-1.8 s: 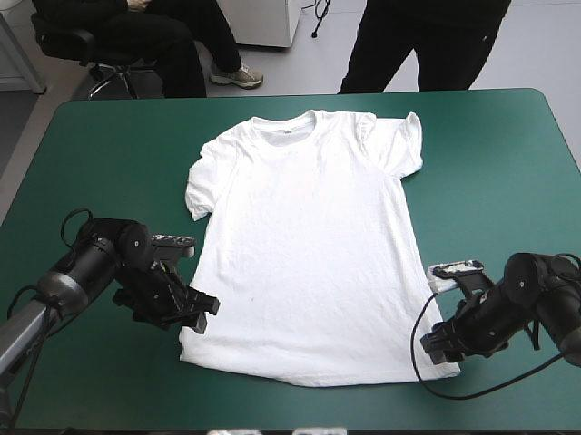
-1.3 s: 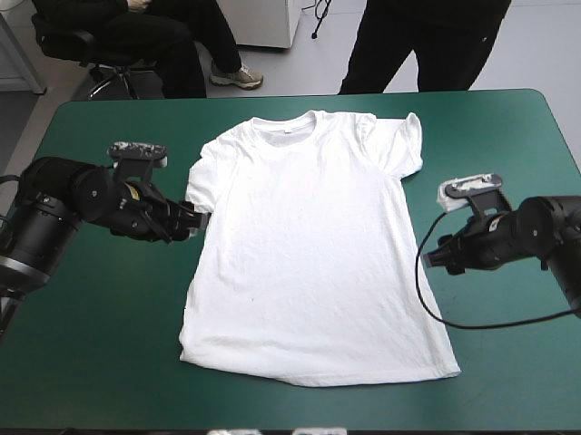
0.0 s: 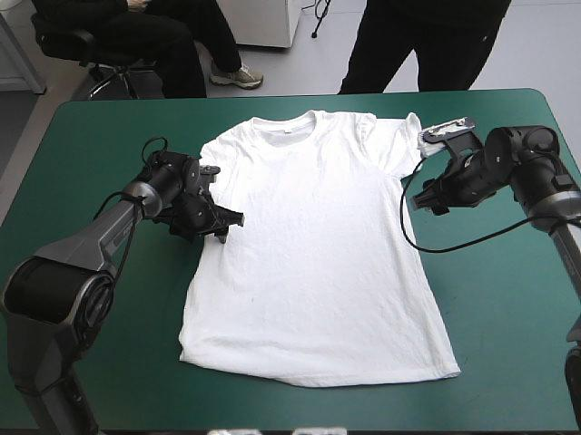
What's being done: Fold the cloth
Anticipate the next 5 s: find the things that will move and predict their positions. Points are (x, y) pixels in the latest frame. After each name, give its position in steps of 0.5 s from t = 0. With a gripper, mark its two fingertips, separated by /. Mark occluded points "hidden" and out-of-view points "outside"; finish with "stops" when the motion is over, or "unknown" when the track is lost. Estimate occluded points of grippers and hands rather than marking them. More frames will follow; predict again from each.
white T-shirt: (311, 248) (311, 248) (311, 248) (311, 247) (309, 240) (305, 225) (291, 185) (293, 178) (296, 163) (297, 93) (301, 151)
left gripper: (223, 243)/(192, 241) (217, 239)/(213, 239) (217, 239)/(213, 239) (216, 236)/(212, 236) (209, 214)/(205, 214) (194, 168)/(189, 169) (152, 130)/(148, 133) (152, 109)/(147, 112) (156, 87)/(151, 90) (179, 51)/(176, 53) (200, 140)/(196, 141)
right gripper: (416, 208)/(440, 214) (405, 213)/(427, 217) (386, 218)/(403, 219) (389, 216)/(397, 215) (393, 197)/(397, 197) (398, 148)/(402, 149) (413, 118)/(417, 121) (420, 94)/(423, 98) (424, 70)/(428, 73) (420, 40)/(424, 42) (401, 129)/(406, 130)

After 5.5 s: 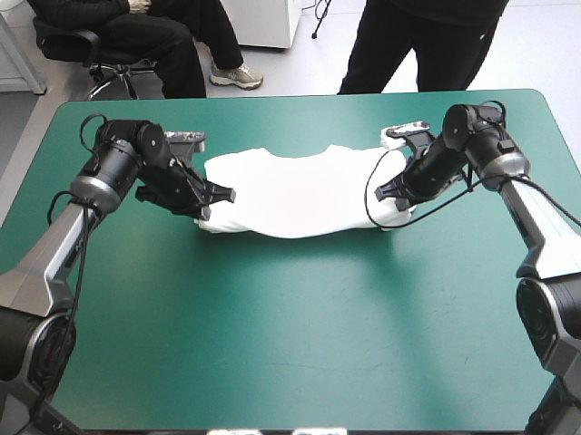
white T-shirt: (305, 191) (307, 237) (310, 258) (310, 262) stops
left gripper: (207, 219)/(202, 218) (196, 294)/(192, 293) (198, 317)/(192, 316) (189, 266)/(169, 271) (174, 209)/(157, 224) (174, 208)/(157, 223) (172, 208)/(156, 223) (171, 208)/(155, 223) (169, 211)/(153, 225) (164, 221)/(147, 234) (170, 242)/(151, 252)
right gripper: (399, 209)/(404, 208) (419, 289)/(423, 288) (424, 311)/(432, 309) (421, 247)/(440, 248) (424, 227)/(444, 229) (432, 244)/(448, 241) (421, 239)/(426, 238) (387, 234)/(393, 232) (372, 244)/(385, 241) (383, 227)/(401, 227) (394, 218)/(415, 221)

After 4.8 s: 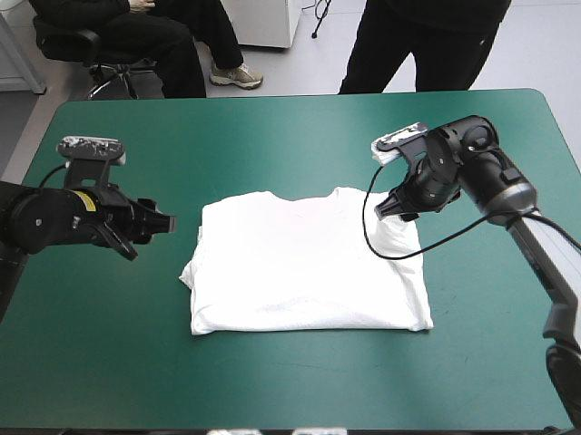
white T-shirt: (307, 262) (307, 262) (307, 262) (307, 262) (307, 262) (307, 262) (307, 262) (305, 256) (302, 250) (296, 229) (301, 228)
left gripper: (162, 227)/(143, 238) (180, 260)/(159, 267) (198, 294)/(175, 295) (216, 327)/(190, 324) (214, 326)/(210, 325) (214, 326)/(210, 325) (215, 325)/(210, 324) (208, 303)/(203, 302) (201, 281)/(196, 281) (195, 237)/(190, 237) (205, 213)/(201, 213)
right gripper: (389, 217)/(409, 220) (400, 218)/(422, 222) (411, 219)/(434, 224) (422, 221)/(446, 227) (411, 265)/(436, 271) (409, 326)/(427, 330) (421, 327)/(426, 327) (412, 303)/(417, 304) (403, 279)/(408, 280) (403, 234)/(407, 235) (395, 211)/(400, 212)

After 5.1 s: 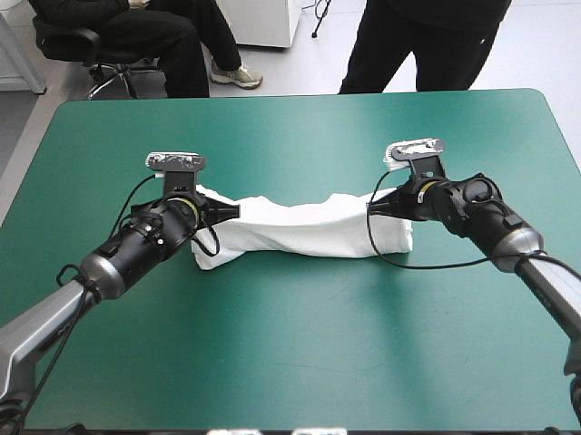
white T-shirt: (301, 227) (301, 228) (301, 228) (300, 228) (300, 228) (300, 228) (300, 228) (300, 228) (299, 228) (297, 221) (291, 217)
left gripper: (207, 208)/(202, 208) (222, 217)/(217, 217) (229, 220)/(208, 220) (199, 202)/(170, 202) (260, 220)/(253, 220) (293, 228)/(289, 227) (299, 233)/(295, 232) (300, 235)/(296, 234) (300, 235)/(296, 234) (300, 235)/(296, 234) (292, 231)/(289, 230)
right gripper: (394, 207)/(399, 208) (395, 211)/(400, 212) (390, 224)/(403, 225) (403, 204)/(423, 210) (431, 193)/(448, 200) (431, 200)/(449, 205) (408, 221)/(429, 224) (394, 229)/(413, 230) (392, 233)/(396, 231) (385, 206)/(388, 204) (373, 192)/(375, 189)

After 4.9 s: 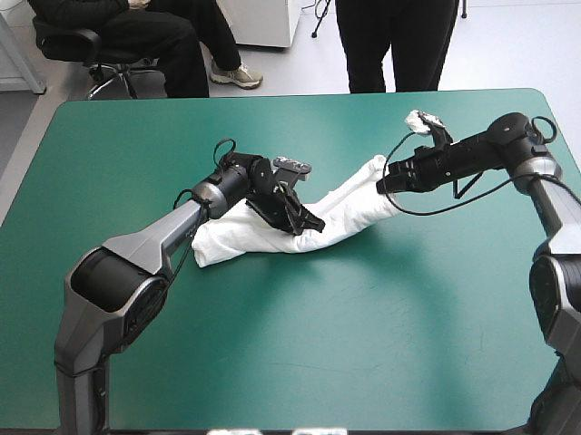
white T-shirt: (293, 217) (276, 219) (258, 221) (244, 225) (243, 224) (243, 224) (243, 224) (249, 223) (300, 225) (385, 228) (442, 247)
left gripper: (300, 235)/(296, 234) (234, 200)/(230, 200) (168, 165)/(164, 167) (118, 140)/(113, 142) (117, 143)/(112, 144) (113, 170)/(97, 138) (114, 156)/(99, 120) (115, 162)/(100, 127) (114, 166)/(99, 132) (116, 166)/(101, 133) (119, 167)/(105, 134)
right gripper: (379, 191)/(381, 188) (325, 195)/(327, 192) (271, 200)/(273, 196) (216, 207)/(219, 205) (248, 198)/(263, 195) (325, 210)/(343, 206) (297, 226)/(314, 224) (295, 224)/(301, 224) (341, 223)/(347, 223) (436, 230)/(442, 229) (500, 263)/(506, 262)

